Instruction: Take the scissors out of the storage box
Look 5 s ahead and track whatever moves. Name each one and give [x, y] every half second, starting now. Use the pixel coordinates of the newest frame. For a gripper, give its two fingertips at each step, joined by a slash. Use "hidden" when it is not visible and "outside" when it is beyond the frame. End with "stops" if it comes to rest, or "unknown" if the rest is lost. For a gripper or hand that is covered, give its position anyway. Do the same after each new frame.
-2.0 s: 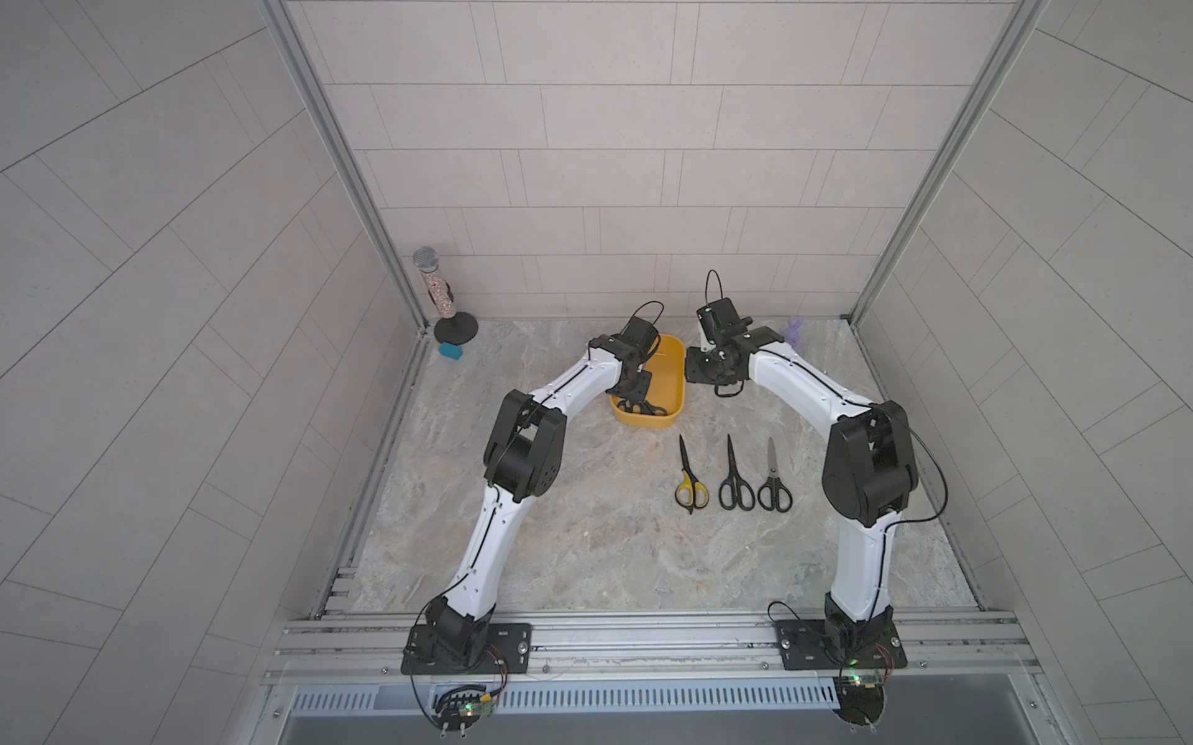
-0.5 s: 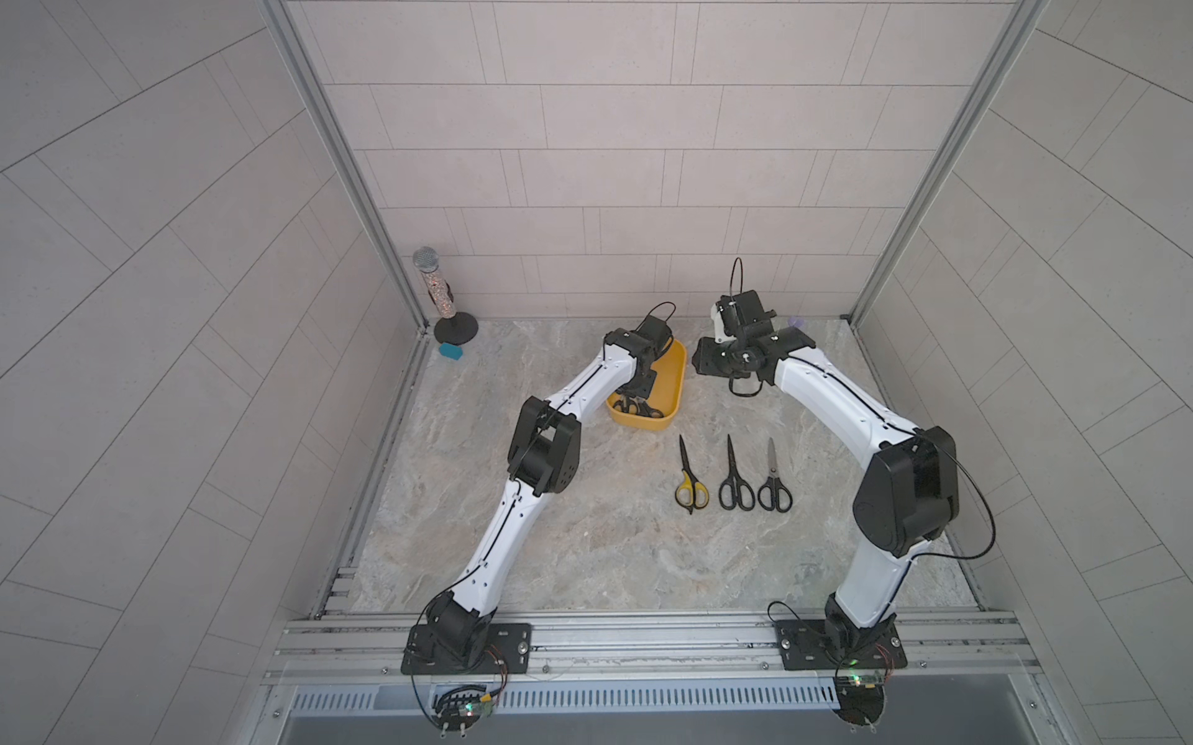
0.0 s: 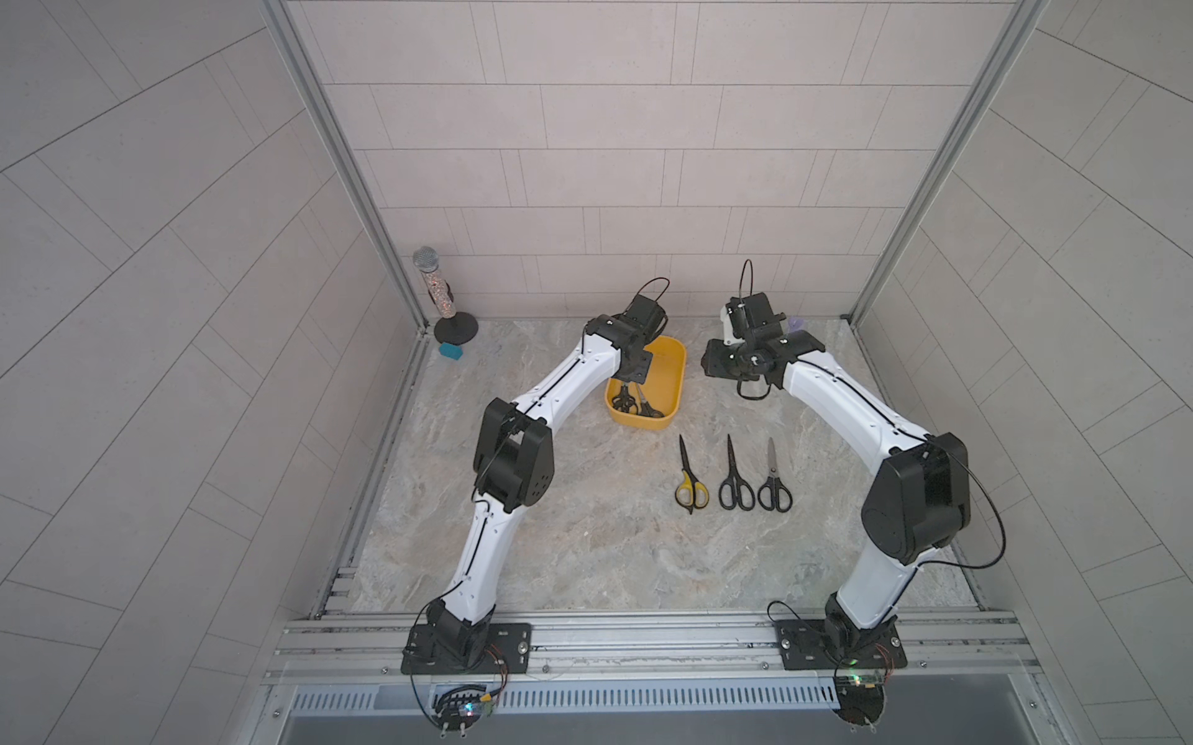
left gripper: [623, 386]/[634, 389] [632, 392]/[643, 395] [634, 400]/[645, 404] [628, 403]/[640, 407] [625, 404]/[636, 408] [622, 410]/[633, 414] [617, 411]/[629, 415] [614, 411]/[625, 414] stops

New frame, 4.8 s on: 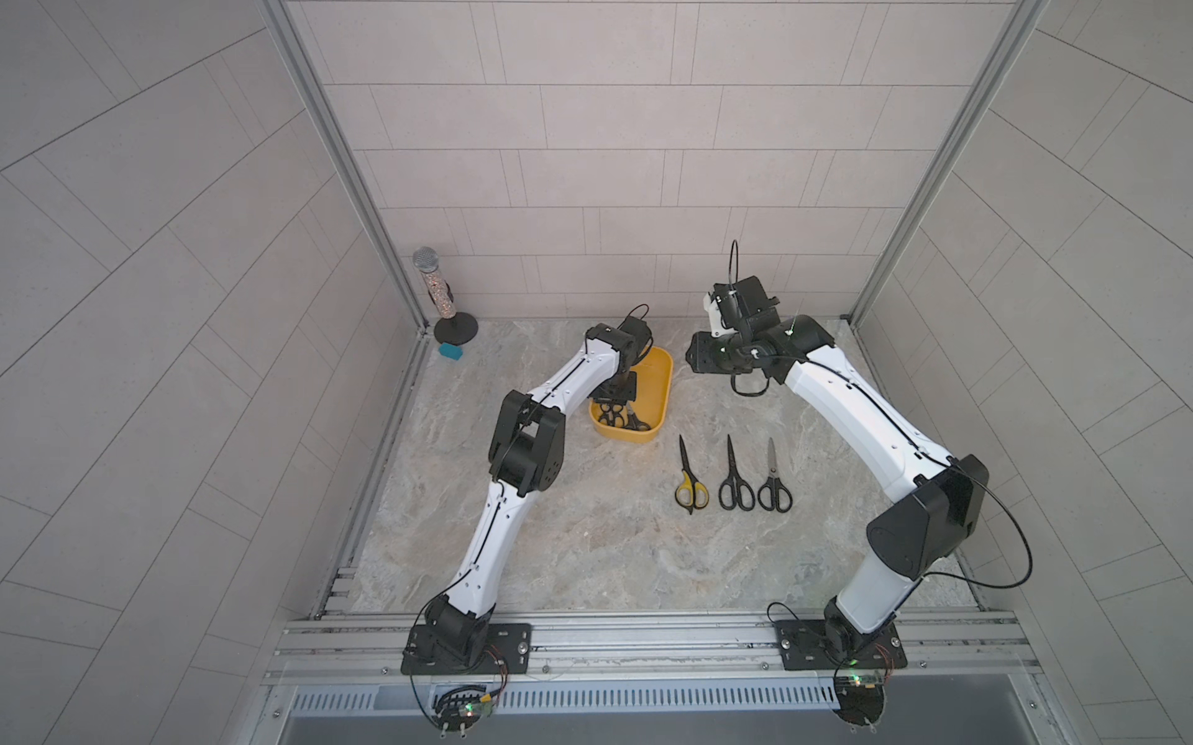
slim black scissors with finger rest: [613, 402] [616, 401] [617, 397] [617, 389] [617, 380] [617, 409] [611, 470] [625, 494] [645, 487] stops
left gripper: [608, 404]/[623, 406] [612, 406]/[623, 408] [615, 405]/[622, 407] [615, 397]/[622, 399] [615, 389]/[621, 391] [613, 420]/[618, 421] [606, 482]/[611, 484] [619, 506]/[625, 508] [641, 500]/[647, 502] [638, 496]/[648, 498] [630, 480]/[642, 482]
right gripper: [686, 356]/[690, 365] [689, 356]/[693, 365] [693, 354]/[696, 363] [695, 349]/[699, 358] [698, 344]/[702, 353] stops

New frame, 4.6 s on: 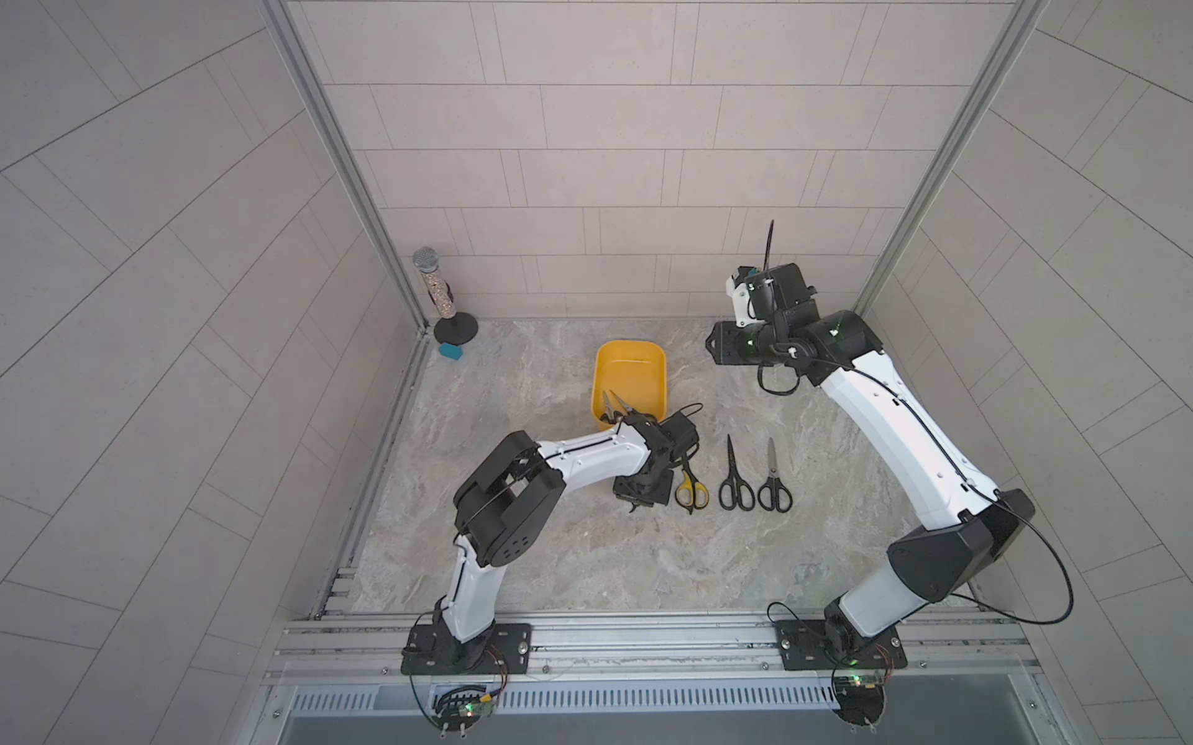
left gripper: [638, 495]/[649, 497] [627, 475]/[639, 477] [616, 454]/[630, 456] [609, 433]/[624, 435] [613, 413]/[628, 414] [613, 410]/[627, 412] [611, 414]/[624, 416] [611, 412]/[622, 414] [611, 410]/[621, 412] [610, 408]/[620, 409] [605, 400]/[618, 402]

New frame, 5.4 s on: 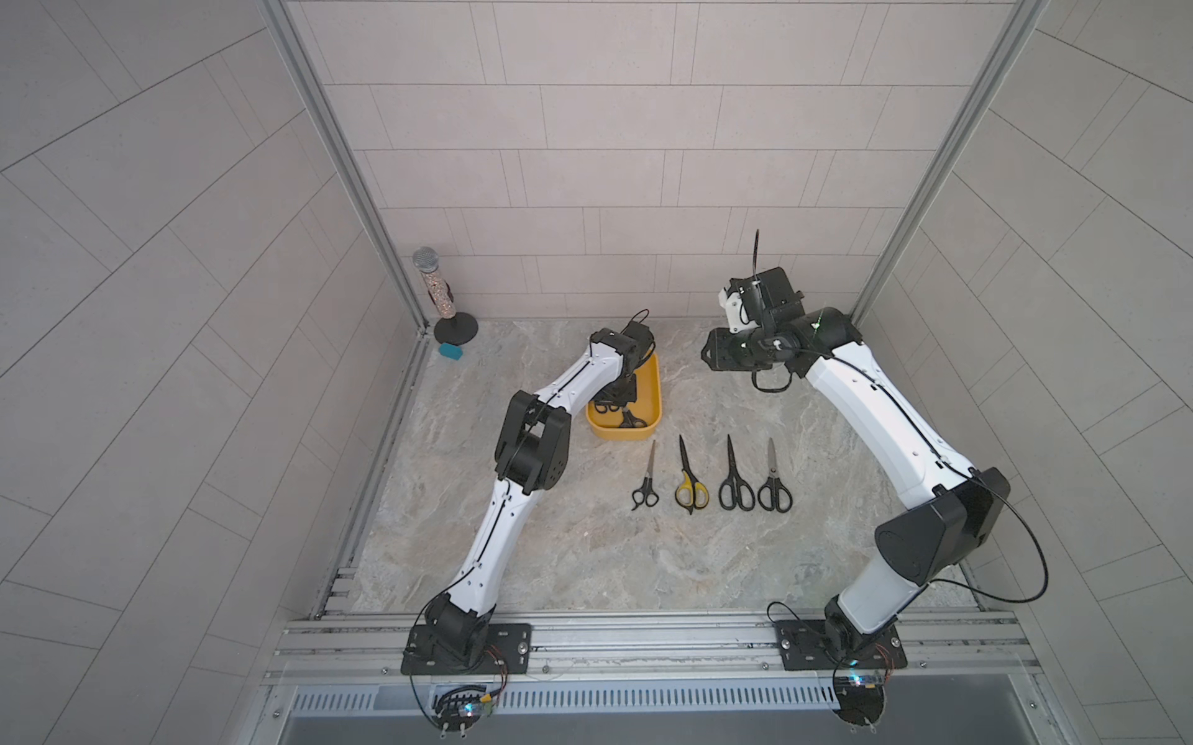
small black scissors: [608, 397] [608, 397] [608, 395] [608, 391] [616, 390] [625, 388] [632, 388] [634, 392] stops
left gripper: [610, 404]/[623, 406] [608, 406]/[619, 408] [606, 406]/[613, 408] [604, 402]/[611, 404] [607, 397]/[616, 399] [609, 392]/[621, 394] [613, 391]/[626, 393] [623, 405]/[636, 406] [633, 407]/[646, 409] stops

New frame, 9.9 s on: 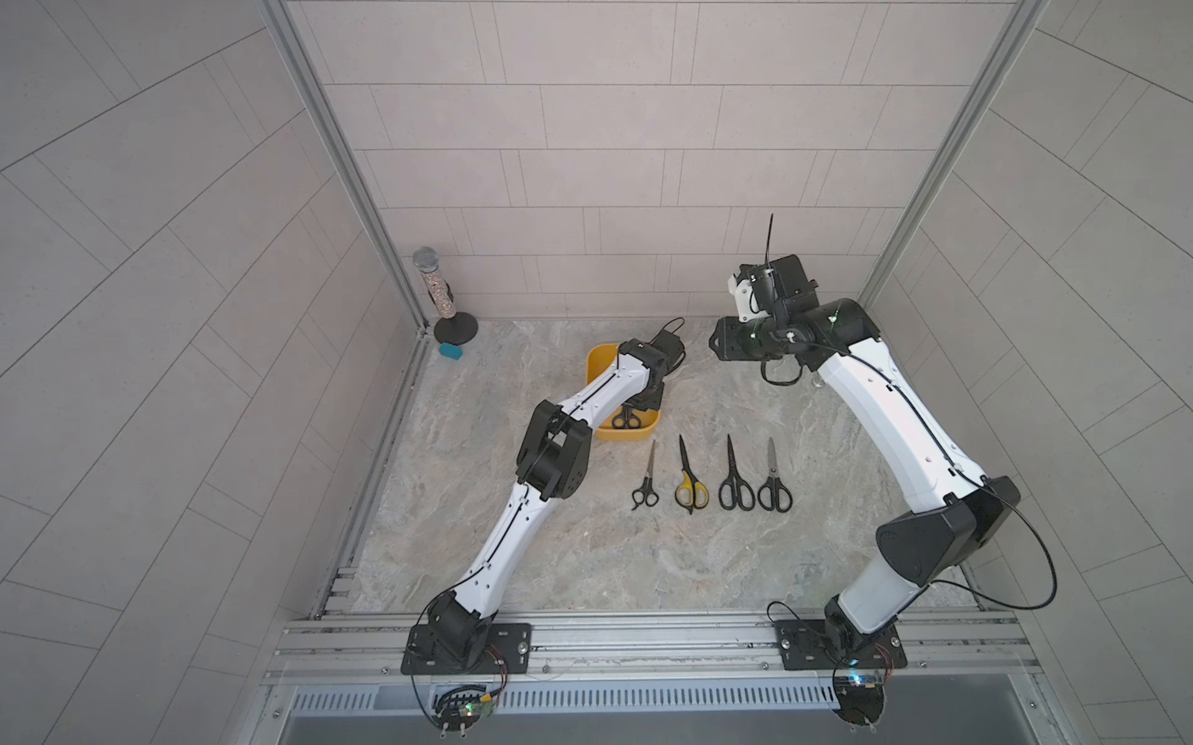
small black scissors: [638, 397] [636, 397] [631, 386] [598, 421] [586, 469] [590, 488] [587, 499] [589, 499] [587, 496] [575, 490] [569, 486]
left gripper: [638, 410]/[645, 412] [634, 410]/[640, 412] [630, 395]/[635, 397] [595, 430]/[601, 432] [577, 485]/[582, 487] [582, 500]/[588, 502] [580, 498]/[589, 501] [583, 486]/[596, 490] [586, 485]/[599, 489] [582, 479]/[592, 485] [578, 476]/[585, 483]
right gripper: [708, 341]/[712, 350] [708, 341]/[712, 350] [708, 341]/[712, 350] [704, 343]/[708, 352] [674, 369]/[680, 376] [668, 394]/[674, 402] [669, 403]/[675, 410] [670, 399]/[675, 406] stops

